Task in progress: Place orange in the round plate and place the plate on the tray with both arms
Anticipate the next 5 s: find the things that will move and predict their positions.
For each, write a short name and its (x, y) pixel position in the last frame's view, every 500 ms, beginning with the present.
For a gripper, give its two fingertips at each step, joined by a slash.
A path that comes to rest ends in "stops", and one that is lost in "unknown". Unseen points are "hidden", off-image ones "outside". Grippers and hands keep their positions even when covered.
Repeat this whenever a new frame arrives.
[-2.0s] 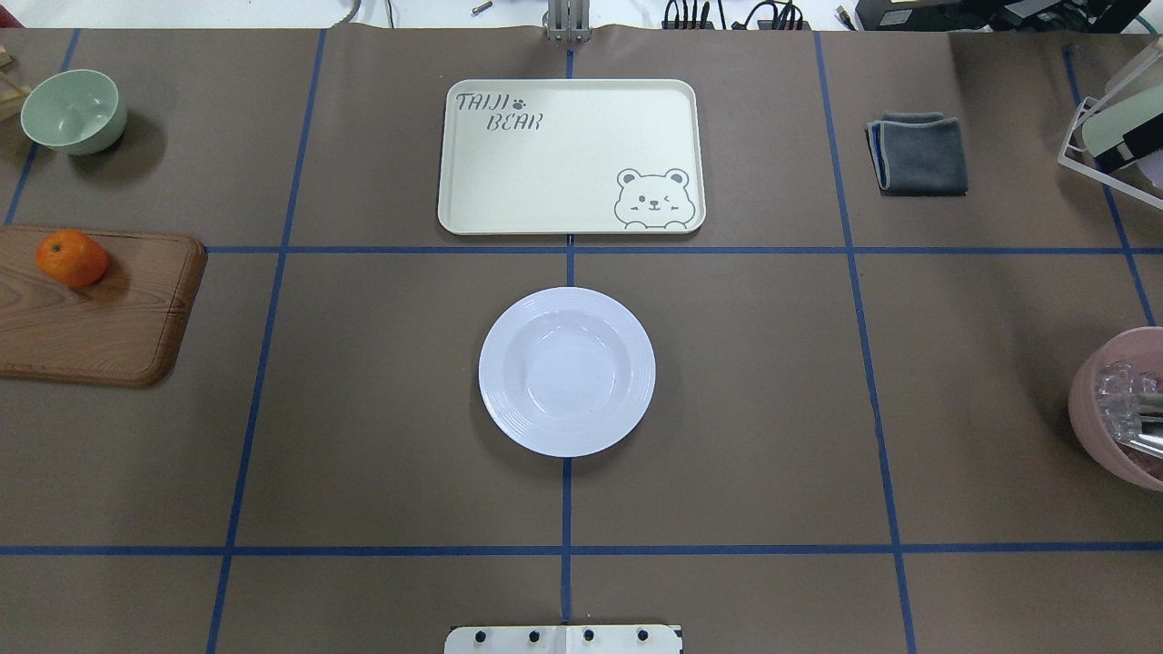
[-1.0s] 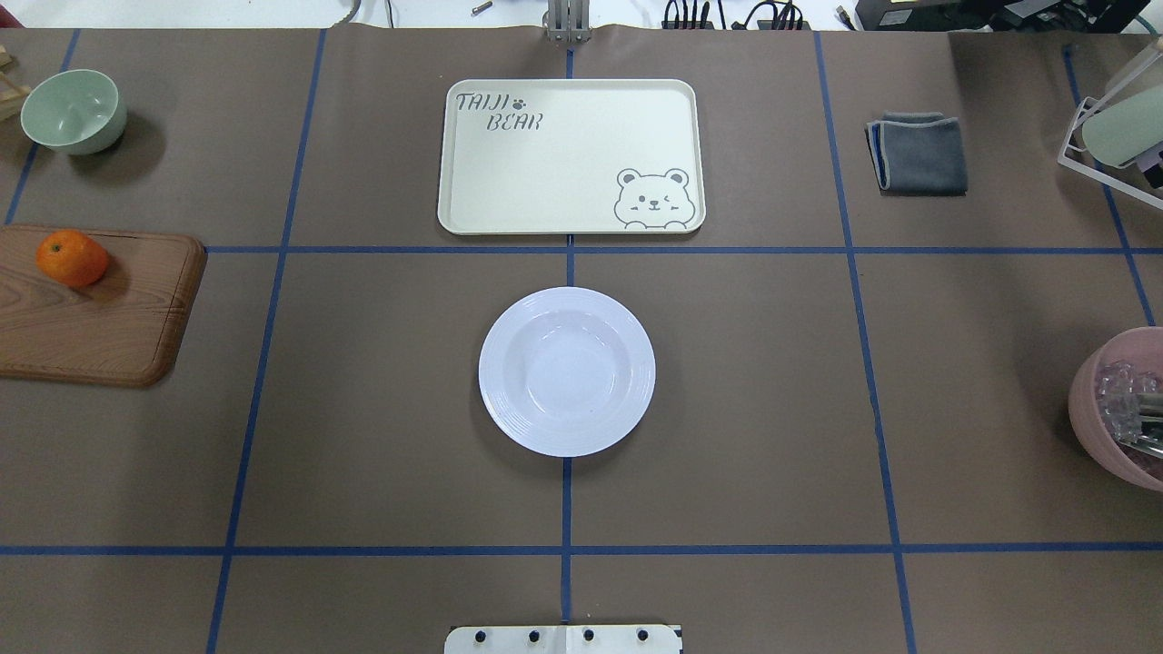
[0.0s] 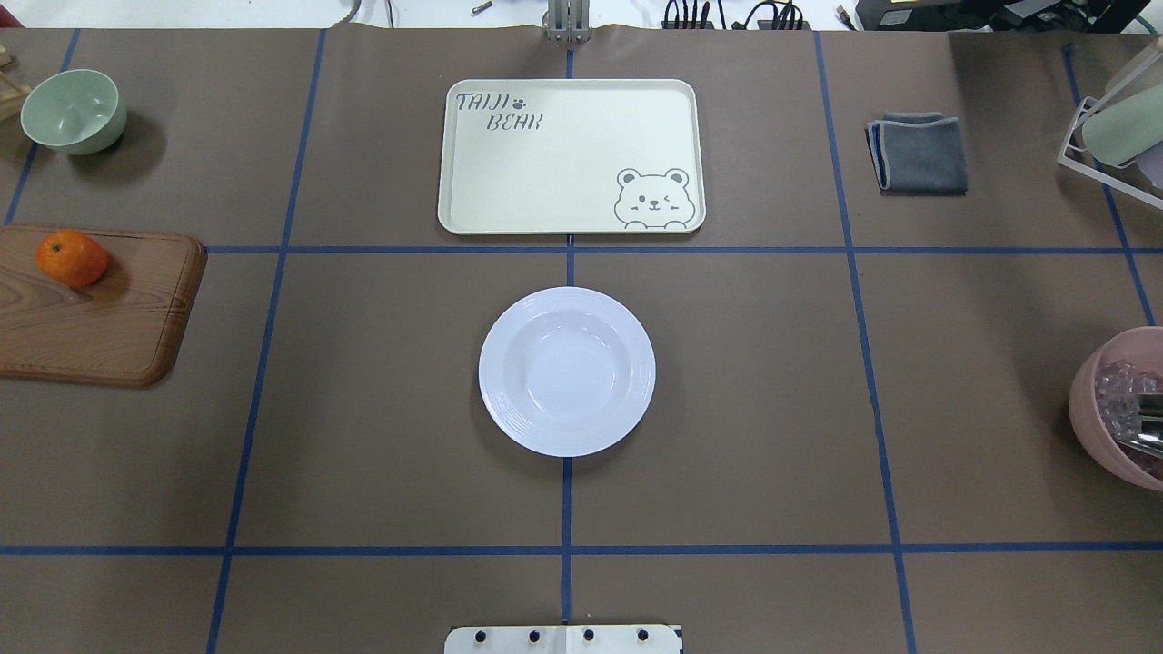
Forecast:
orange: (71, 258) (71, 258) (71, 258) (71, 258) (71, 258) (71, 258) (75, 257) (117, 243) (244, 239) (447, 289) (575, 351)
robot's left gripper: outside outside outside (3, 214)/(67, 230) (28, 235)/(92, 247) (33, 247)/(98, 258) (47, 253)/(108, 264) (82, 238)/(132, 245) (216, 236)/(268, 228) (443, 301)/(497, 288) (547, 355)/(600, 344)
robot's right gripper: outside (1158, 208)/outside (1141, 208)/outside (1122, 200)/outside (1088, 207)/(1152, 192) (1078, 215)/(1142, 200) (1077, 217)/(1140, 202) (1074, 219)/(1138, 203) (1062, 221)/(1126, 208) (1046, 227)/(1109, 214) (1027, 236)/(1089, 222)

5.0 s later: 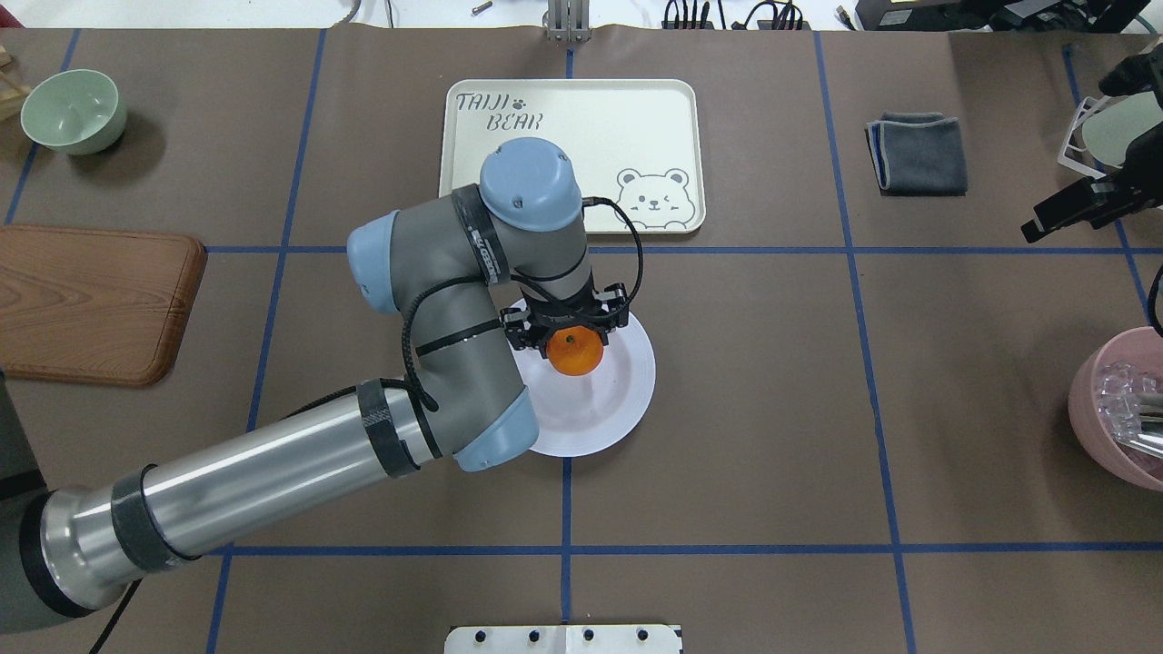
orange: (574, 349) (579, 373) (578, 363) (578, 363) (578, 362) (578, 362) (578, 362) (578, 362) (578, 362) (575, 362) (563, 356)
robot's left gripper: (545, 351)/(598, 340) (552, 373)/(604, 364) (538, 366)/(604, 355) (511, 335)/(579, 319) (433, 310)/(503, 287) (410, 298)/(480, 275) (405, 298)/(475, 275) stops
robot's right gripper: (1028, 235)/(1090, 222) (1021, 236)/(1083, 222) (1011, 238)/(1072, 223) (924, 248)/(987, 241) (770, 305)/(830, 312) (680, 324)/(725, 349) (642, 331)/(678, 364) (629, 344)/(664, 376) (621, 348)/(655, 378) (613, 355)/(643, 381) (613, 364)/(628, 377)

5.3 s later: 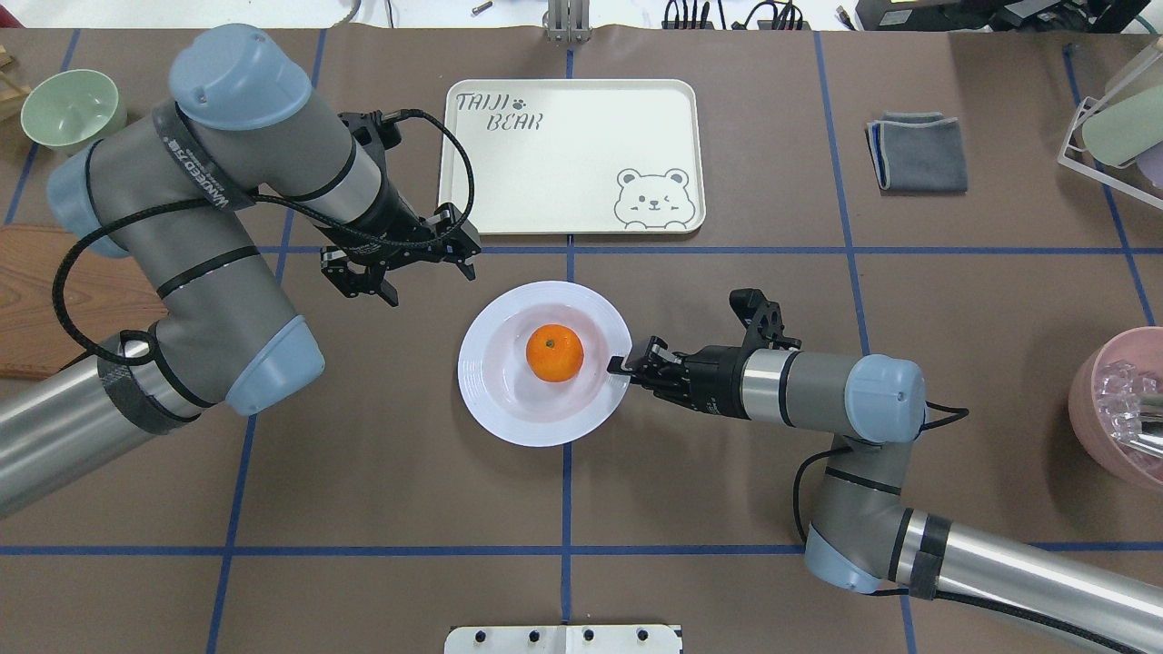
orange: (554, 352) (536, 346) (518, 339) (528, 280) (546, 191) (561, 132) (565, 122) (567, 124) stops
white round plate: (545, 363) (542, 358) (540, 352) (549, 296) (560, 210) (567, 147) stops
robot's left gripper: (399, 298)/(469, 275) (399, 297)/(469, 274) (397, 295)/(467, 272) (391, 295)/(462, 271) (382, 296)/(454, 271) (366, 301)/(439, 276) (359, 304)/(432, 279) (360, 302)/(432, 276) (353, 292)/(425, 267) (303, 277)/(375, 256) (164, 262)/(238, 255)
robot's right gripper: (610, 364)/(619, 372) (606, 354)/(612, 360) (607, 346)/(609, 347) (618, 308)/(619, 310) (623, 219)/(623, 221) (612, 168)/(613, 171) (605, 170)/(605, 172) (596, 154)/(603, 188) (623, 191)/(639, 248) (740, 162)/(773, 215) (935, 119)/(981, 148)

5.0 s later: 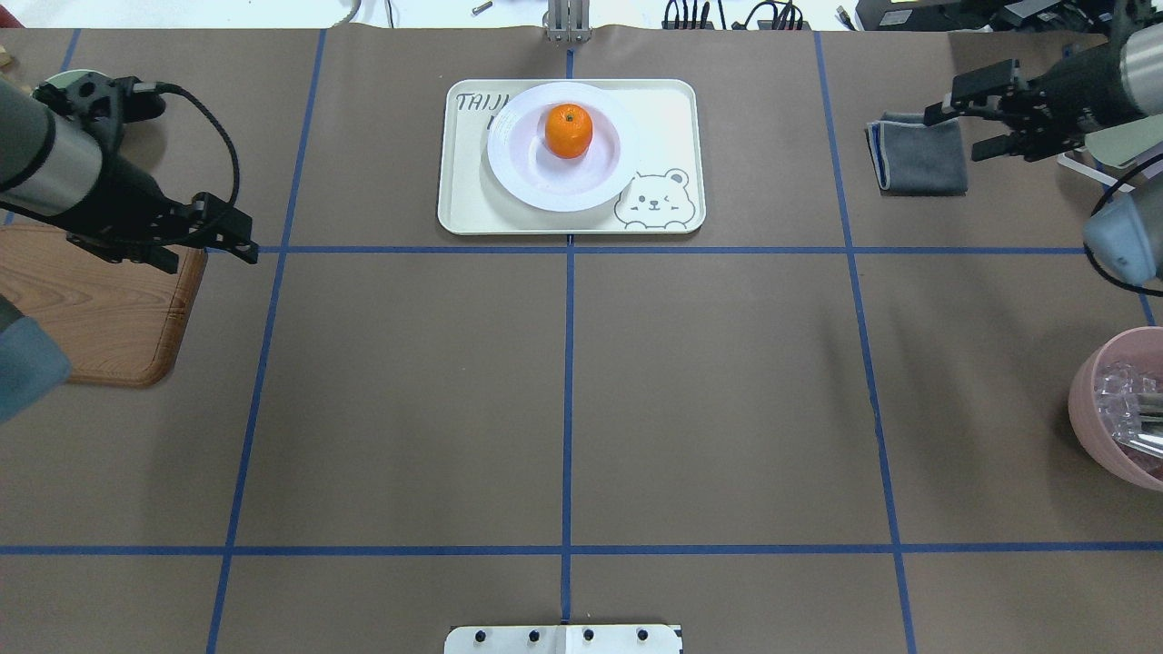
robot's left gripper: (175, 264)/(249, 256) (33, 242)/(109, 250) outside/(52, 241) outside/(23, 229) outside outside outside outside/(2, 251) stops
robot's right gripper: (926, 120)/(972, 151) (1013, 114)/(1068, 120) (1056, 122)/(1120, 108) (1074, 124)/(1139, 104) (1073, 122)/(1139, 102) (1070, 126)/(1135, 106) (1054, 135)/(1117, 114) stops

